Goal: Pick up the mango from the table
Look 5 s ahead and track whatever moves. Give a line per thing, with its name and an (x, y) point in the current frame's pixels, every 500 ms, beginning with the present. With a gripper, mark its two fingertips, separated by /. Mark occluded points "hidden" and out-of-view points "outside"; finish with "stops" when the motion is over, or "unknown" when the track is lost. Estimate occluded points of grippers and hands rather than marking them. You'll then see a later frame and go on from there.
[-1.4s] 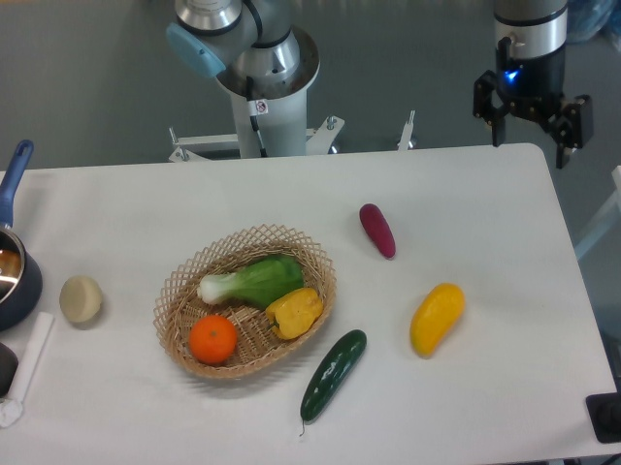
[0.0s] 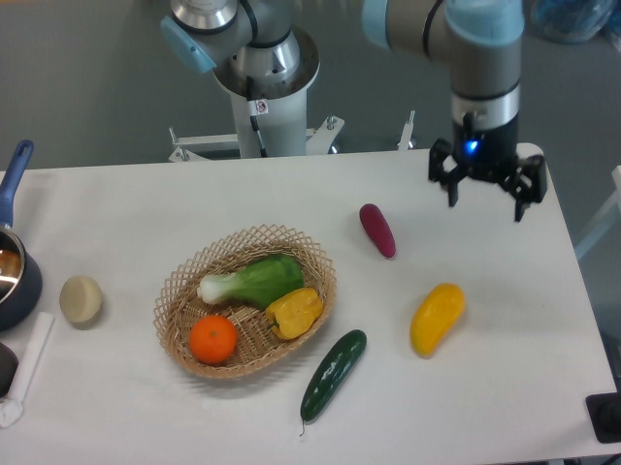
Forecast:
yellow mango: (437, 319) (437, 319) (437, 319) (437, 319) (437, 319) (437, 319) (437, 319) (437, 320) (442, 318) (446, 314) (447, 305)
gripper: (518, 214)/(458, 201) (487, 270)/(429, 257) (485, 310)/(429, 294) (469, 327)/(417, 309) (460, 335)/(410, 313) (455, 334)/(407, 311) (454, 332)/(413, 313) (447, 330)/(422, 318) (448, 329)/(429, 320) (453, 322)/(429, 314) (453, 309)/(424, 304)

